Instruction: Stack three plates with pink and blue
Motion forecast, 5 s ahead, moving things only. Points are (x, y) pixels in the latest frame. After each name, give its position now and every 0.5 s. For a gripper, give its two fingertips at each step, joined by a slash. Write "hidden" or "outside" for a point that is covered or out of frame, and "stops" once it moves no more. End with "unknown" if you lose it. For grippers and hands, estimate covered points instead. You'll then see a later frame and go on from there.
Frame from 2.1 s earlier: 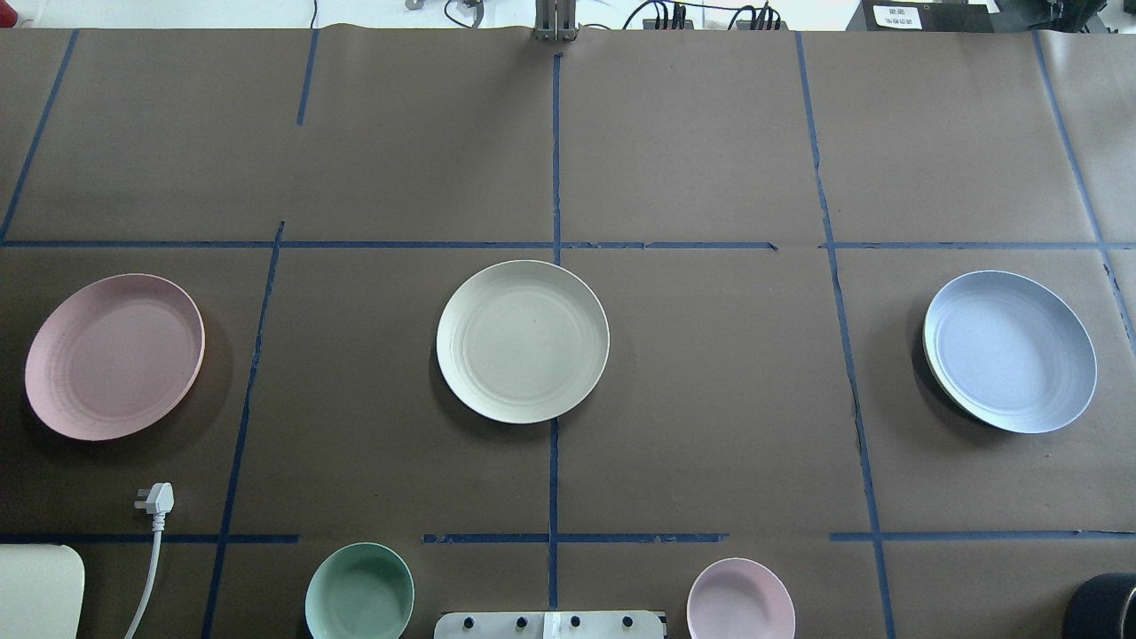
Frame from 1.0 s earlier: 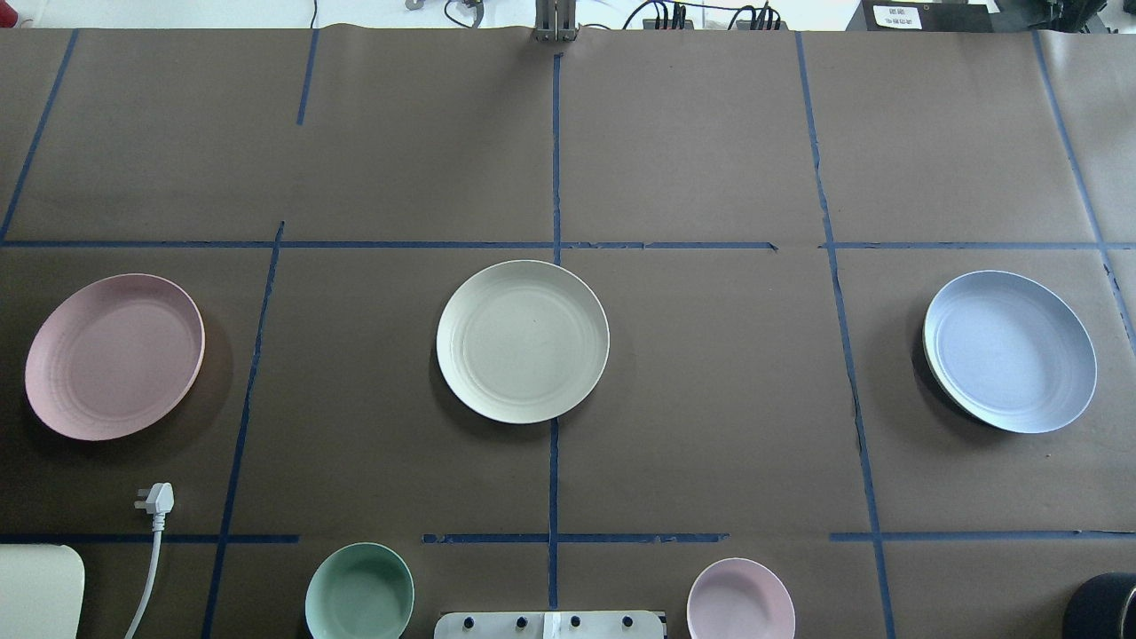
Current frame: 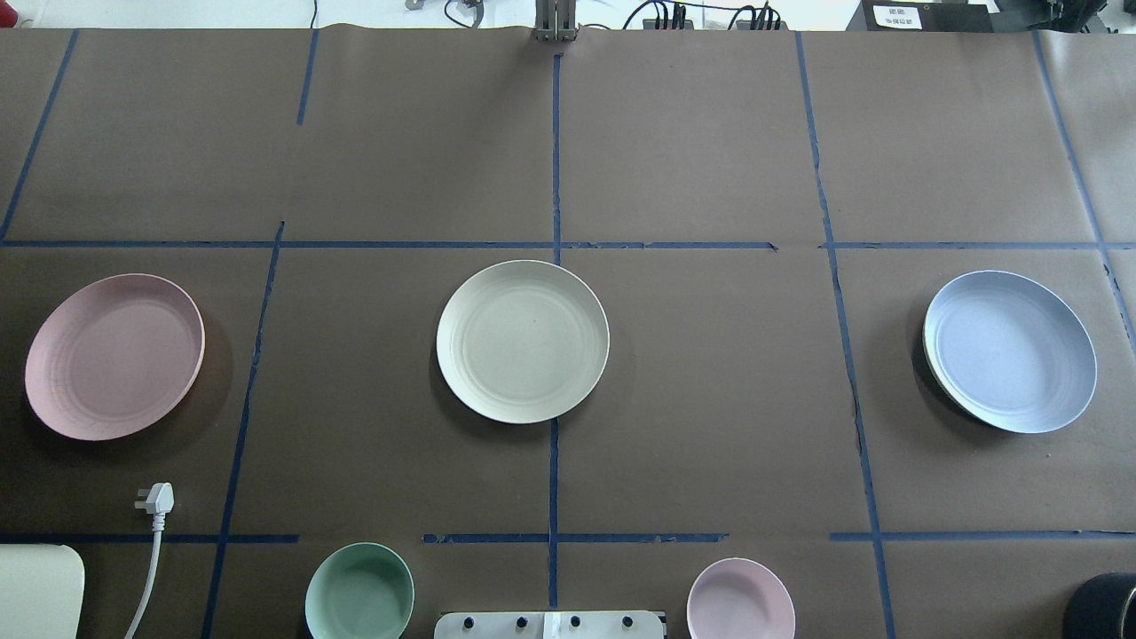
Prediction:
pink plate: (115, 357) (115, 357) (115, 357) (114, 357) (110, 359) (106, 362) (108, 366) (109, 350) (142, 299) (269, 263) (415, 273)
robot's left gripper: outside outside outside outside/(34, 346) outside/(57, 362) (18, 371)/(54, 368) (38, 374)/(45, 374) (18, 366)/(22, 366) (46, 297)/(49, 296) (165, 252)/(168, 250) (338, 307)/(341, 305)

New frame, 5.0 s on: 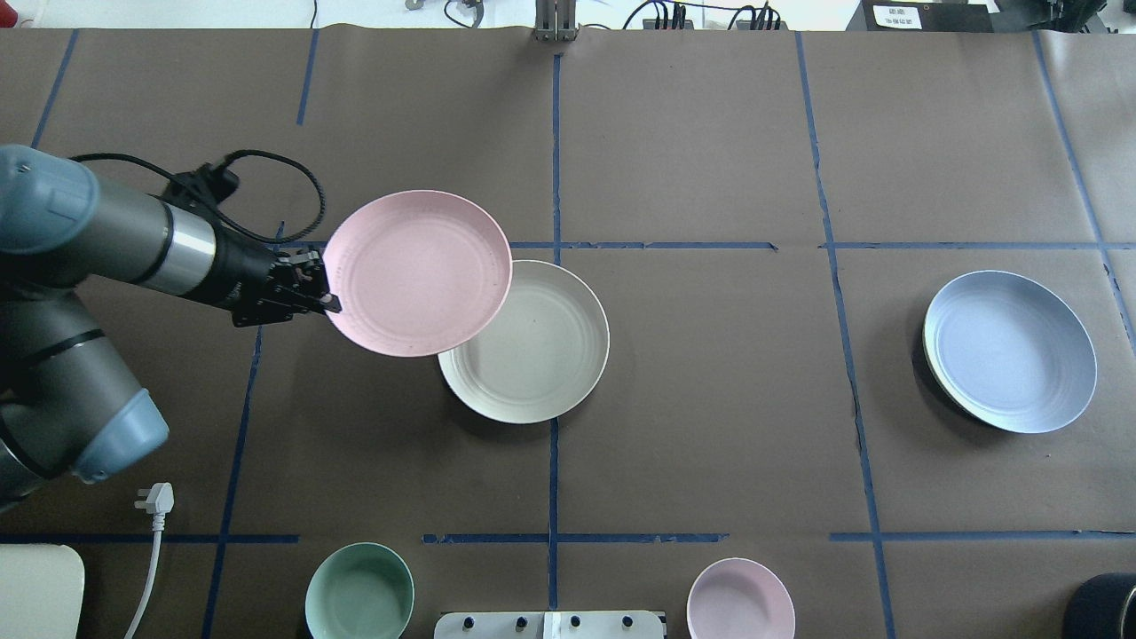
pink plate: (417, 273) (518, 322) (529, 344) stops
blue plate: (1010, 351) (1010, 351) (1010, 351) (1010, 351) (1010, 351) (1010, 351) (1010, 351) (996, 346) (957, 317) (885, 262) (764, 220)
robot's left gripper: (340, 307)/(343, 305) (442, 359)/(445, 358) (447, 375)/(455, 371) (408, 376)/(461, 346) (364, 358)/(431, 318) (354, 352)/(422, 311) (335, 349)/(405, 309) (324, 348)/(394, 308) (244, 333)/(323, 311) (114, 289)/(197, 288) outside/(73, 256)
robot's right gripper: outside outside outside outside (1087, 314)/outside (1062, 338)/(1117, 346) (1056, 346)/(1097, 351) (1068, 348)/(1073, 349) (1036, 323)/(1039, 324) (975, 267)/(978, 268) (845, 229)/(848, 231)

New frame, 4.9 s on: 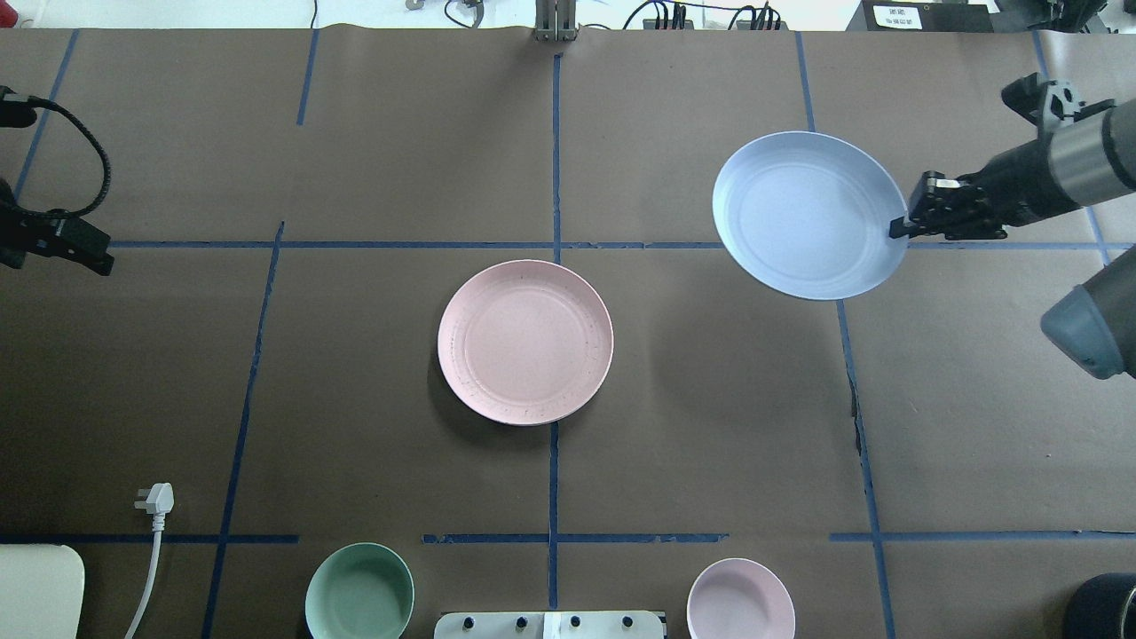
blue plate: (811, 215) (644, 241) (539, 299) (535, 312) (530, 326) (525, 339) stops
robot's left gripper: (20, 257)/(101, 264) outside/(10, 239) outside outside outside outside outside outside stops
robot's right gripper: (887, 230)/(889, 232) (722, 255)/(725, 257) (626, 313)/(630, 314) (613, 332)/(617, 333) (603, 301)/(647, 316) (725, 221)/(794, 239) (934, 203)/(1002, 201) (1097, 224)/outside outside outside outside

